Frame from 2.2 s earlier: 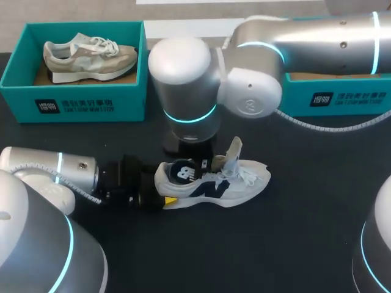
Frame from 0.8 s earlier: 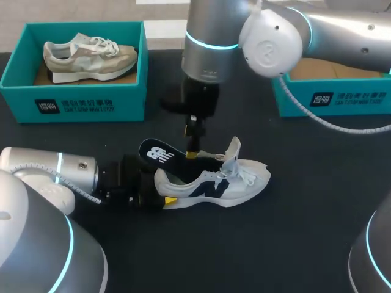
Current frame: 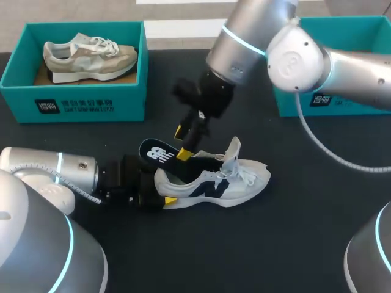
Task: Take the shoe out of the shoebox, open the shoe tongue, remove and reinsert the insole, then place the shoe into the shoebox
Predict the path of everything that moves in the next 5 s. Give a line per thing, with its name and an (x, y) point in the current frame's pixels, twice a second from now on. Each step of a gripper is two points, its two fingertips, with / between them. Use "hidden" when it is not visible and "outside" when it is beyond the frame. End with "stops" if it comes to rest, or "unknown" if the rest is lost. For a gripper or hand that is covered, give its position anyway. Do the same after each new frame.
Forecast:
black and blue insole: (189, 165) (189, 165) (185, 158) (177, 140) (169, 119) (160, 105) (171, 103) (203, 101) (235, 98) (247, 96) (258, 95)
robot's right gripper: (181, 161)/(178, 142) (177, 166)/(175, 159) (169, 167)/(168, 166) (151, 126)/(151, 125) (152, 121)/(152, 120) (141, 89)/(141, 89) (145, 89)/(144, 89) (175, 68)/(175, 68) (217, 74)/(217, 74) (230, 72)/(230, 72) (244, 66)/(244, 66)

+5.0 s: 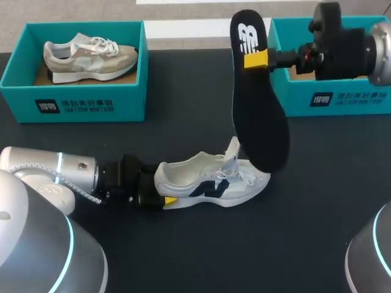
black and blue insole: (258, 95) (239, 113) (240, 117) (241, 121) stops
robot's left gripper: (173, 179)/(176, 201) (173, 179)/(176, 201) (173, 179)/(176, 201) (173, 178)/(176, 202) (167, 174)/(169, 201) (163, 171)/(165, 199) (159, 161)/(160, 190) (160, 153)/(162, 180) (160, 153)/(163, 182) (161, 153)/(164, 182) (173, 143)/(176, 171)
robot's right gripper: (244, 66)/(244, 66) (226, 81)/(226, 81) (223, 90)/(223, 91) (227, 91)/(227, 91) stops

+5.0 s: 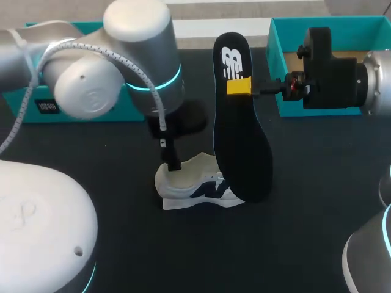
white sneaker with black logo: (212, 181) (212, 181) (212, 182) (212, 182) (212, 182) (208, 175) (203, 168) (199, 164) (197, 173) (197, 186) (197, 187)
robot's left gripper: (173, 143)/(176, 171) (192, 148)/(196, 175) (201, 158)/(204, 179) (203, 168)/(204, 177) (203, 172)/(203, 173) (205, 159)/(204, 159) (202, 158)/(201, 158) (203, 153)/(201, 153) (206, 167)/(204, 167) (205, 179)/(204, 179) (227, 164)/(204, 163)

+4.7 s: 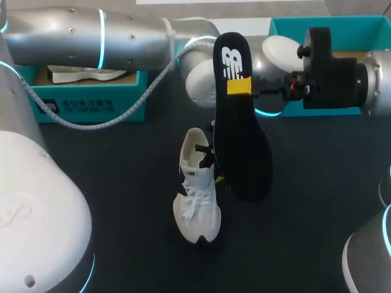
black and blue insole: (241, 121) (241, 121) (248, 108) (282, 85) (276, 79) (269, 72) (252, 63) (231, 70) (219, 69) (213, 69) (202, 70)
robot's left gripper: (212, 181)/(202, 180) (233, 145)/(202, 147) (234, 103)/(200, 111) (219, 70)/(185, 84) (205, 57)/(176, 79) (204, 54)/(179, 80) (195, 51)/(181, 80) (202, 53)/(198, 84) (218, 64)/(217, 78) (218, 71)/(218, 73) (194, 72)/(194, 75)
robot's right gripper: (227, 91)/(227, 91) (227, 91)/(227, 91) (238, 77)/(238, 77) (274, 53)/(274, 54) (268, 44)/(268, 45) (270, 37)/(270, 38) (251, 34)/(251, 35) (227, 43)/(227, 45) (213, 43)/(213, 44) (209, 46)/(209, 51) (230, 47)/(231, 71)

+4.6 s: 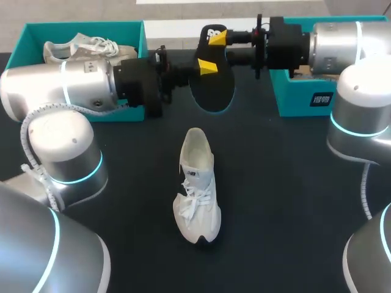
black and blue insole: (212, 70) (200, 70) (188, 71) (175, 71) (176, 69) (177, 66) (178, 68) (181, 75) (183, 82) (184, 91) (192, 99)
robot's left gripper: (216, 72)/(216, 74) (189, 74)/(189, 76) (180, 75)/(180, 77) (181, 72)/(181, 75) (181, 73)/(181, 76) (181, 70)/(180, 73) (184, 74)/(183, 76) (188, 73)/(188, 74) (186, 74)/(186, 74) (187, 82)/(187, 81) (193, 87)/(193, 85)
robot's right gripper: (209, 46)/(210, 56) (238, 49)/(238, 75) (272, 51)/(270, 78) (273, 51)/(271, 78) (273, 51)/(271, 78) (273, 51)/(271, 78) (273, 51)/(271, 78) (273, 51)/(271, 78) (273, 51)/(271, 78) (267, 55)/(268, 82) (246, 51)/(263, 75)

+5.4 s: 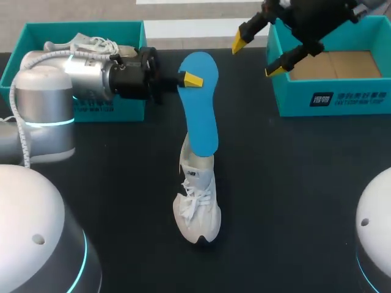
black and blue insole: (200, 101) (208, 104) (216, 106) stops
robot's left gripper: (202, 87)/(202, 85) (208, 88)/(208, 86) (217, 90)/(216, 88) stops
robot's right gripper: (233, 55)/(264, 75) (219, 56)/(257, 64) (201, 70)/(242, 66) (195, 73)/(237, 64) (193, 72)/(235, 64) (203, 71)/(245, 69) (227, 72)/(266, 80) (242, 67)/(273, 82) (249, 69)/(273, 87) (261, 74)/(273, 97) (266, 81)/(268, 105)

